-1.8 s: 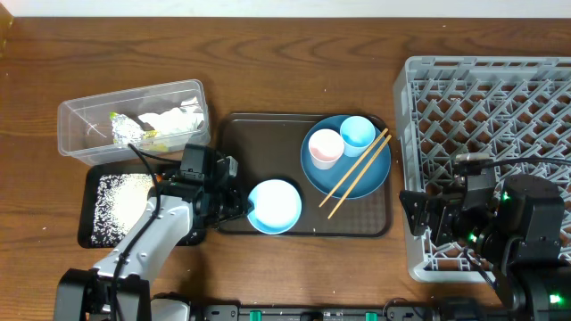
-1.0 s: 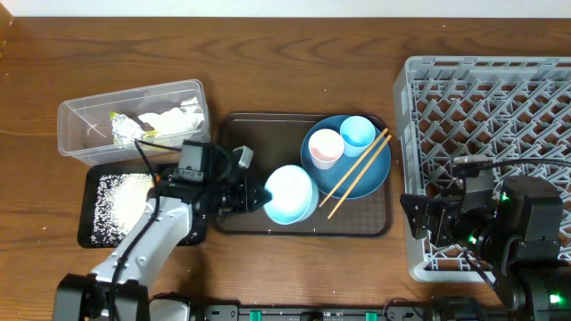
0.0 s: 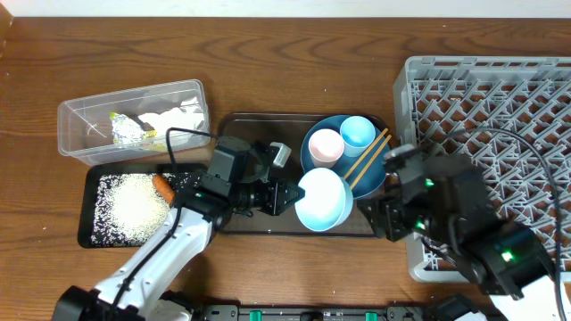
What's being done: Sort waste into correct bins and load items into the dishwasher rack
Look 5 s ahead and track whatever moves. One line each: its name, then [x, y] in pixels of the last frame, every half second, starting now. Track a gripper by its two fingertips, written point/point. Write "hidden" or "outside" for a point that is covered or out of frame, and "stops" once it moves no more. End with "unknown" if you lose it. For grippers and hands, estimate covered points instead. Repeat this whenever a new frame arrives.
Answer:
light blue bowl: [324, 200] [316, 196] [308, 193] [303, 191] [303, 191] [310, 184] [322, 172] [351, 148] [419, 107] [532, 55] [525, 75]
robot's left gripper: [303, 192]/[303, 192] [285, 185]/[286, 185] [284, 185]/[285, 185] [283, 185]/[285, 185] [283, 185]/[285, 185] [277, 182]/[291, 186] [273, 181]/[294, 187] [273, 181]/[295, 187] [271, 181]/[296, 187] [267, 180]/[301, 189] [267, 180]/[301, 189]
robot's right gripper: [358, 201]/[384, 189] [333, 187]/[362, 174] [325, 183]/[344, 174] [328, 180]/[339, 175] [327, 182]/[333, 179] [328, 175]/[328, 175] [344, 162]/[344, 162] [382, 134]/[382, 134] [432, 84]/[432, 84] [551, 55]/[551, 55] [537, 71]/[537, 71]

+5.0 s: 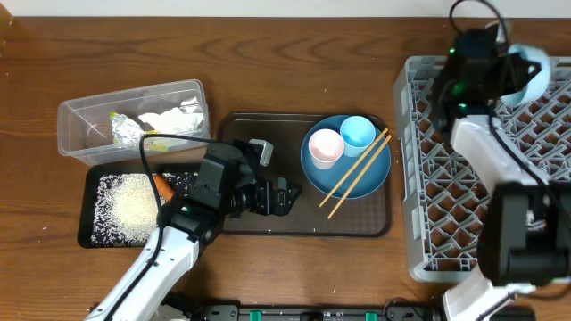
light blue bowl: [525, 75] [506, 93] [498, 93] [498, 93] [498, 93] [498, 93] [498, 93] [497, 93] [497, 93] [495, 93] [486, 94]
robot's right gripper: [537, 71]/[537, 71] [513, 82]/[513, 82] [487, 83]/[503, 72] [461, 80]/[480, 66] [481, 52]/[485, 50] [536, 91]/[536, 91] [534, 94]/[534, 94] [509, 96]/[509, 96] [535, 90]/[535, 90] [529, 95]/[529, 95] [504, 99]/[504, 99]

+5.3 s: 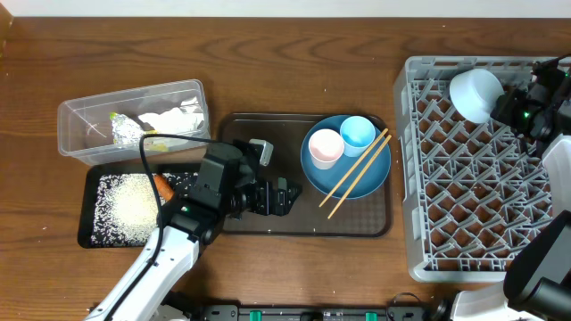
light blue bowl: [476, 95] [474, 96] [471, 97] [469, 98] [469, 98] [469, 98] [469, 98] [469, 96] [467, 92] [462, 87] [463, 88]
robot's right gripper: [500, 99]/[500, 99] [488, 97]/[488, 97] [491, 97]/[491, 97] [473, 93]/[473, 93] [454, 93]/[454, 93] [455, 109]/[455, 109] [476, 120]/[476, 120] [477, 116]/[477, 116] [476, 112]/[476, 112] [474, 110]/[475, 110] [480, 80]/[480, 80]

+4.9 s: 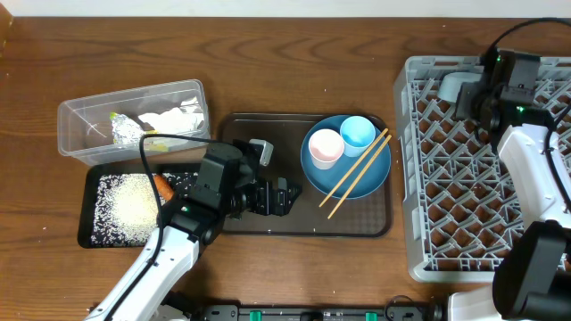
robot's left gripper: [267, 180]/[301, 189] [267, 180]/[301, 189] [267, 180]/[301, 189] [267, 180]/[301, 189] [267, 180]/[301, 189] [267, 180]/[301, 189] [267, 179]/[301, 189] [273, 169]/[301, 176] [275, 157]/[299, 156] [265, 133]/[297, 132] [270, 146]/[313, 147]
robot's right gripper: [476, 91]/[477, 91] [491, 58]/[491, 58] [478, 79]/[478, 79] [483, 77]/[483, 77] [478, 86]/[478, 86] [475, 92]/[475, 92] [407, 115]/[450, 116] [401, 124]/[443, 125] stops

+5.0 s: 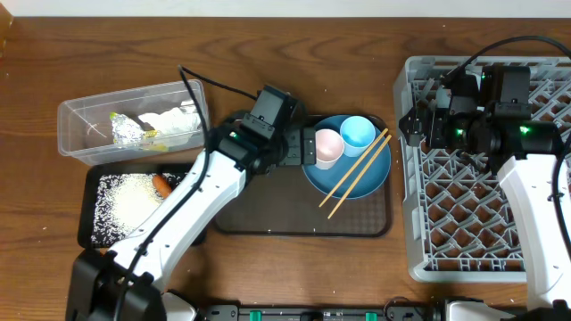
pink cup: [326, 149] [326, 149] [326, 149] [325, 149] [323, 148] [321, 147] [327, 149] [343, 158] [352, 169] [358, 174] [363, 174]
robot's left gripper: [270, 146]/[313, 147] [293, 148]/[319, 149] [300, 144]/[322, 145] [306, 147]/[320, 148] [310, 147]/[316, 148] [311, 148]/[312, 148] [303, 141]/[305, 141] [323, 152]/[323, 152] [331, 162]/[331, 163] [344, 178]/[344, 178] [345, 161]/[345, 161]
robot's right gripper: [401, 124]/[443, 125] [401, 124]/[443, 125] [401, 124]/[443, 125] [401, 124]/[443, 125] [401, 124]/[443, 125] [401, 124]/[443, 125] [401, 124]/[443, 125] [401, 124]/[443, 126] [395, 125]/[435, 127] [390, 159]/[417, 161] [415, 195]/[431, 183]

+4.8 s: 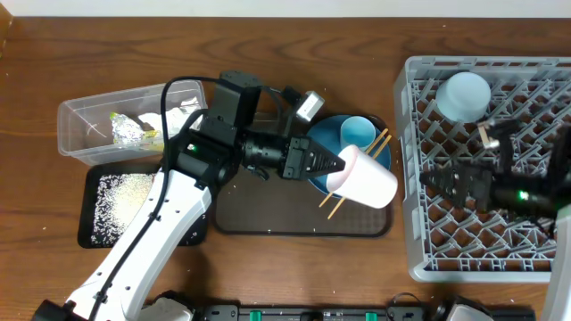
pink cup: [362, 177] [364, 169] [368, 172] [371, 179] [373, 182] [373, 183] [371, 183] [368, 185] [365, 188] [362, 186] [367, 183]
robot's left gripper: [343, 164]/[344, 164] [345, 156]/[345, 156] [347, 155]/[347, 155] [351, 164]/[352, 164] [354, 168]/[355, 169] [354, 168]/[355, 169] [355, 170]/[355, 170] [353, 171]/[354, 173] [347, 180]/[349, 181] [347, 177]/[349, 179] [346, 175]/[346, 175]
robot's right gripper: [420, 179]/[440, 177] [407, 207]/[423, 181] [386, 226]/[391, 183] [385, 220]/[388, 176] [386, 214]/[388, 178] [386, 217]/[387, 177] [380, 221]/[380, 184] [379, 217]/[380, 184] [379, 216]/[380, 184] [379, 216]/[380, 180] [379, 212]/[379, 175]

